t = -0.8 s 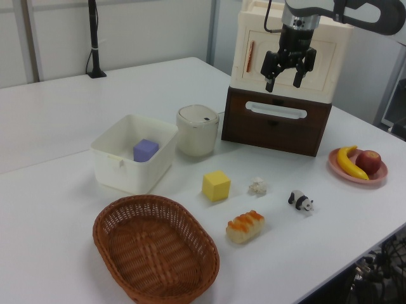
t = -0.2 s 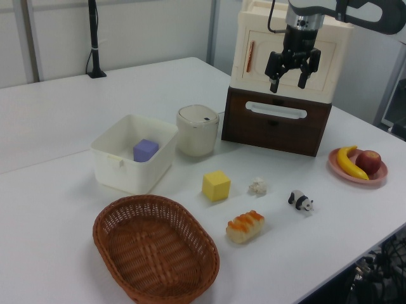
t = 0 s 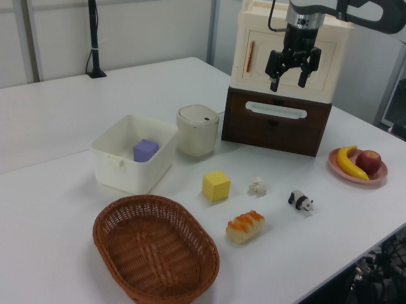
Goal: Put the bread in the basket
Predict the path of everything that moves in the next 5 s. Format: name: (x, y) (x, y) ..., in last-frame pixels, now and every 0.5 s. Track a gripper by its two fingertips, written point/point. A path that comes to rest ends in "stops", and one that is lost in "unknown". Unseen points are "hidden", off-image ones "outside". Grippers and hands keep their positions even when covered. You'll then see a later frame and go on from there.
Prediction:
bread roll with orange topping: (245, 227) (245, 227) (245, 227) (245, 227) (245, 227) (245, 227) (245, 227) (245, 227) (244, 226) (243, 225) (227, 203)
gripper: (300, 86)/(274, 90) (291, 94)/(266, 99) (278, 108)/(254, 114) (263, 131)/(256, 144) (245, 150)/(259, 165) (233, 176)/(252, 194) (239, 191)/(260, 208) (237, 204)/(259, 219) (233, 217)/(254, 232) (238, 221)/(247, 228) (228, 206)/(230, 208)

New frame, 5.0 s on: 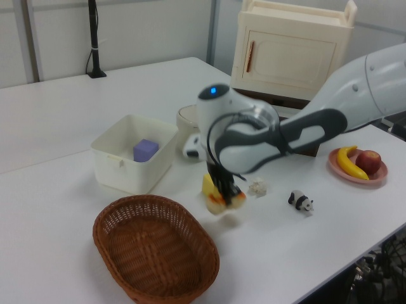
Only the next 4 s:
bread roll with orange topping: (226, 201) (190, 188) (173, 209) (169, 239) (168, 235) stops
gripper: (225, 201)/(227, 204) (190, 182)/(191, 185) (171, 207)/(173, 212) (164, 204)/(178, 227) (176, 185)/(190, 211) (241, 102)/(241, 123) (287, 87)/(268, 99) (288, 93)/(263, 98) (281, 95)/(256, 100)

